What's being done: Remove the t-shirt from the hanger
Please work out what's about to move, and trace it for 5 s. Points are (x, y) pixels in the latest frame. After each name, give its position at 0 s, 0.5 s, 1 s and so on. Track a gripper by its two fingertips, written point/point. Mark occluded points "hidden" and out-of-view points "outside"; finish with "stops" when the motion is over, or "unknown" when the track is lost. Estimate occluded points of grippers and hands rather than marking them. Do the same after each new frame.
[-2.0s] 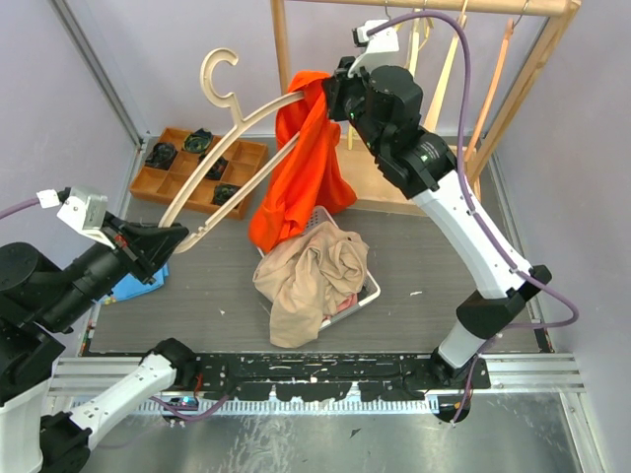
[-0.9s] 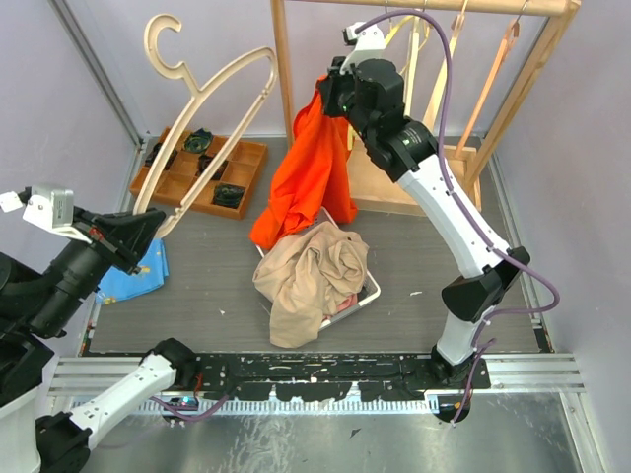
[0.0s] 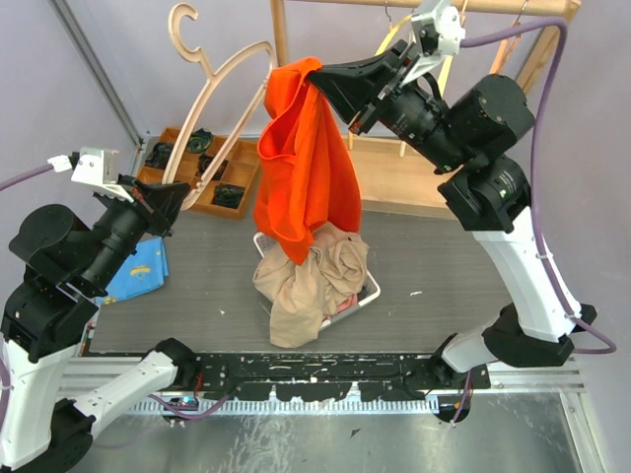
orange t-shirt: (307, 166) (318, 172) (331, 181) (334, 219) (325, 256) (317, 270) (315, 271) (315, 275) (315, 278) (318, 277) (320, 276)
beige plastic hanger: (218, 112) (224, 107) (228, 104) (230, 102) (229, 100) (225, 99) (223, 98) (230, 99) (237, 100) (243, 94) (249, 82)
robot's left gripper: (186, 182)/(186, 182) (193, 175)/(193, 175) (201, 168)/(201, 168) (201, 166)/(201, 166) (203, 165)/(203, 165) (194, 167)/(194, 167) (201, 165)/(201, 165) (209, 164)/(209, 164) (211, 163)/(211, 163) (218, 159)/(218, 159) (234, 134)/(234, 134)
robot's right gripper: (312, 69)/(312, 69) (341, 62)/(341, 62) (374, 49)/(374, 49) (357, 133)/(357, 133) (306, 198)/(306, 198) (306, 216)/(306, 216) (312, 235)/(313, 235) (315, 268)/(315, 268) (303, 272)/(307, 270) (308, 250)/(318, 245) (342, 222)/(365, 213)

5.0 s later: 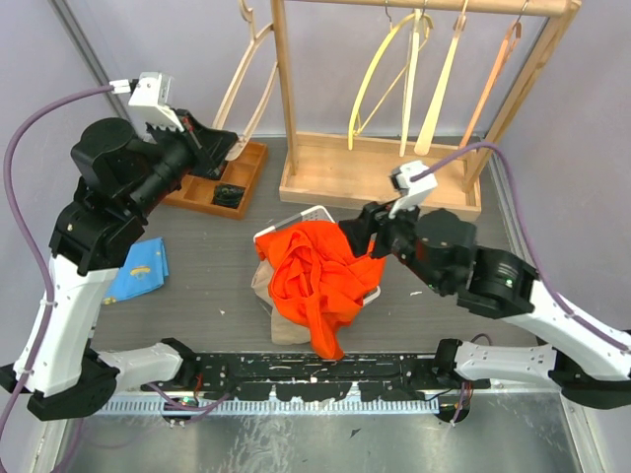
beige plastic hanger: (249, 81) (235, 100) (252, 126) (279, 104) (304, 72) (316, 68) (317, 61) (318, 69) stops
robot's left gripper: (234, 134)/(234, 134) (207, 162)/(207, 162) (203, 193)/(203, 193) (246, 155)/(246, 155) (268, 114)/(268, 114) (281, 110)/(281, 110) (257, 132)/(293, 142) (247, 166)/(282, 169) (242, 207)/(274, 200) (214, 205)/(248, 193) (169, 209)/(204, 193)
robot's right gripper: (341, 222)/(364, 213) (350, 214)/(388, 201) (377, 199)/(420, 191) (393, 195)/(437, 189) (408, 193)/(452, 189) (409, 192)/(453, 189) (414, 197)/(458, 194) (434, 197)/(477, 199) (435, 213)/(476, 220) (428, 229)/(467, 237) (465, 235)/(496, 254)

